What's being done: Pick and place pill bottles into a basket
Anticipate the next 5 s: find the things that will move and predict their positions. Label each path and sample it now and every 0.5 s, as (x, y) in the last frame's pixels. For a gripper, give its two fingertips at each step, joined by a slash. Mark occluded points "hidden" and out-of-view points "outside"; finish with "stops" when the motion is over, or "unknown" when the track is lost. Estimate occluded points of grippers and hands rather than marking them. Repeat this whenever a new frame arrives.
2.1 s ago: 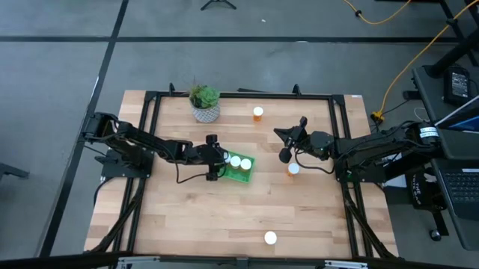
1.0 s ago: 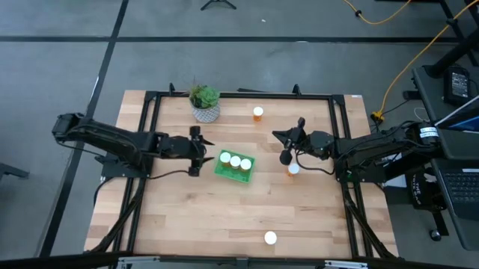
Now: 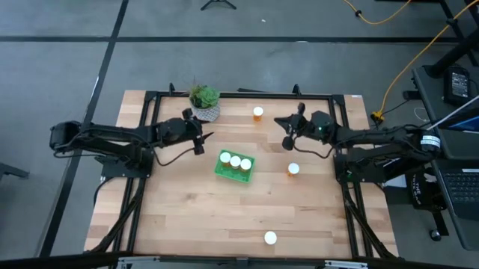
robot's right gripper: (274, 120)/(274, 119) (273, 120)/(275, 114) (271, 122)/(275, 110) (264, 125)/(269, 114) (260, 120)/(265, 108) (258, 120)/(262, 108) stops

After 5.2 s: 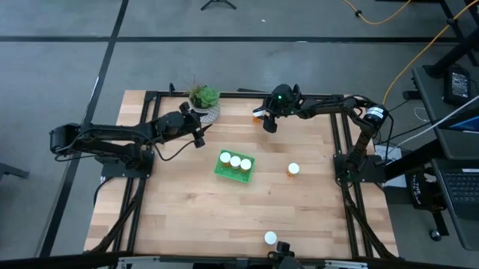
orange pill bottle with white cap: (257, 115) (255, 120) (251, 119) (250, 132) (248, 146) (243, 153) (242, 155) (242, 155) (242, 155) (239, 158) (233, 162)
robot's left gripper: (208, 115)/(212, 124) (208, 115)/(212, 124) (208, 115)/(212, 124) (207, 116)/(211, 125) (207, 116)/(211, 125) (207, 116)/(211, 125) (214, 129)/(215, 139) (218, 145)/(215, 155) (221, 149)/(218, 160) (218, 151)/(216, 162) (215, 150)/(212, 161)
robot's right gripper: (258, 117)/(260, 109) (255, 123)/(257, 114) (253, 123)/(254, 114) (253, 135)/(252, 126) (251, 150)/(250, 140) (247, 158)/(246, 147) (246, 160)/(245, 149) (246, 160)/(245, 149) (246, 160)/(245, 149) (245, 164)/(243, 153) (234, 170)/(232, 159)

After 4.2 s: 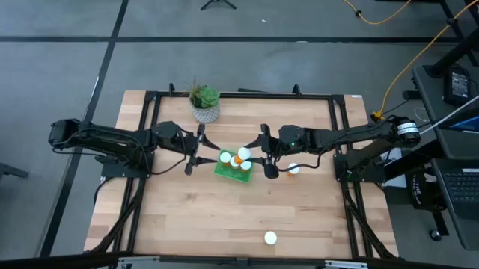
orange pill bottle with white cap: (242, 155) (237, 160) (231, 164) (226, 167) stops
robot's left gripper: (221, 150)/(217, 161) (216, 150)/(213, 161) (214, 151)/(211, 162) (213, 154)/(209, 164) stops
robot's right gripper: (246, 160)/(245, 149) (241, 167)/(240, 155) (231, 171)/(230, 161) (229, 172)/(228, 161) (228, 173)/(227, 163) stops

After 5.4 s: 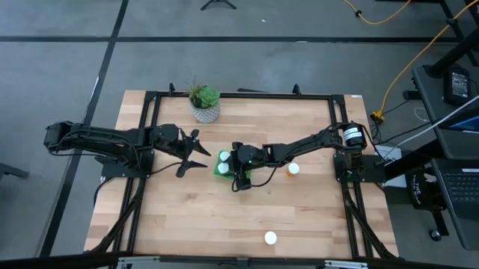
robot's right gripper: (225, 175)/(224, 163) (224, 175)/(223, 163) (229, 173)/(226, 160) (249, 165)/(248, 152) (272, 171)/(275, 159) (296, 172)/(301, 161) (299, 177)/(304, 167) (294, 178)/(298, 168) (289, 175)/(294, 165) stops

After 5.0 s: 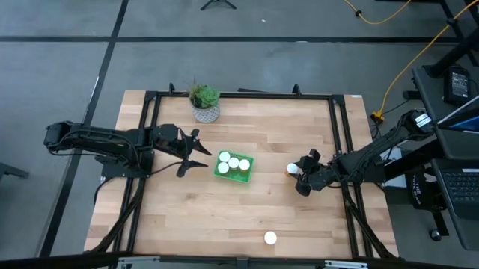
orange pill bottle with white cap: (291, 170) (288, 171) (280, 172) (271, 170) (254, 166) (240, 172) (237, 172) (237, 169) stops
robot's right gripper: (290, 174)/(293, 166) (287, 175)/(291, 166) (280, 177)/(282, 167) (273, 176)/(274, 165) (254, 171)/(256, 160) (239, 177)/(241, 166) (237, 178)/(239, 168) (236, 176)/(238, 166) stops

